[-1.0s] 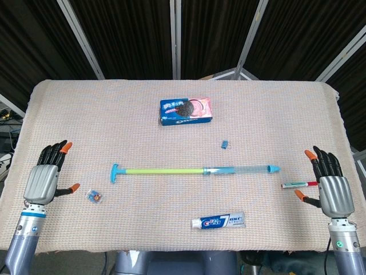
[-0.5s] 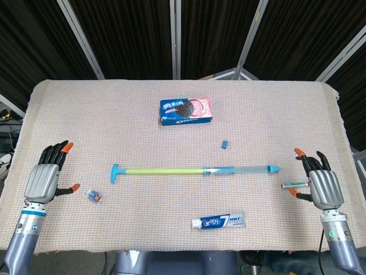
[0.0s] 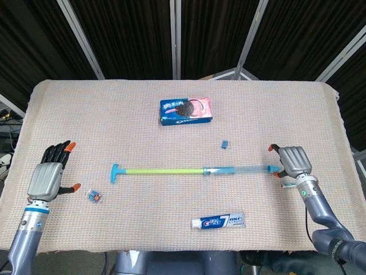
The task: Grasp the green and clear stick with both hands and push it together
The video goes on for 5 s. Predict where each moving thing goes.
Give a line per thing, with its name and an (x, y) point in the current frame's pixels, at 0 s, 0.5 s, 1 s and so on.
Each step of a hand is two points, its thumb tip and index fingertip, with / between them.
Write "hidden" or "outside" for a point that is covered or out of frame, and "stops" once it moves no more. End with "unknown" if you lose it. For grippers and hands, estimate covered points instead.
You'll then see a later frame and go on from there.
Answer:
green and clear stick: (195, 171) (195, 171) (195, 171) (192, 172) (190, 172) (190, 173) (190, 173) (189, 171) (187, 168) (186, 167) (184, 168)
left robot hand: (79, 184)/(74, 143) (81, 185)/(76, 144) (81, 186)/(77, 144) (85, 184)/(82, 144) (106, 177)/(108, 161) (112, 176)/(116, 167) (115, 176)/(118, 168) (116, 174)/(119, 166) (121, 169)/(124, 161) (132, 169)/(134, 161) (139, 171)/(141, 163)
right robot hand: (274, 173)/(269, 150) (265, 174)/(262, 158) (261, 175)/(258, 164) (257, 176)/(255, 167) (256, 177)/(254, 168) (256, 177)/(254, 168) (256, 177)/(254, 168) (255, 176)/(253, 168) (247, 173)/(245, 164) (234, 173)/(232, 164) (222, 174)/(220, 165)

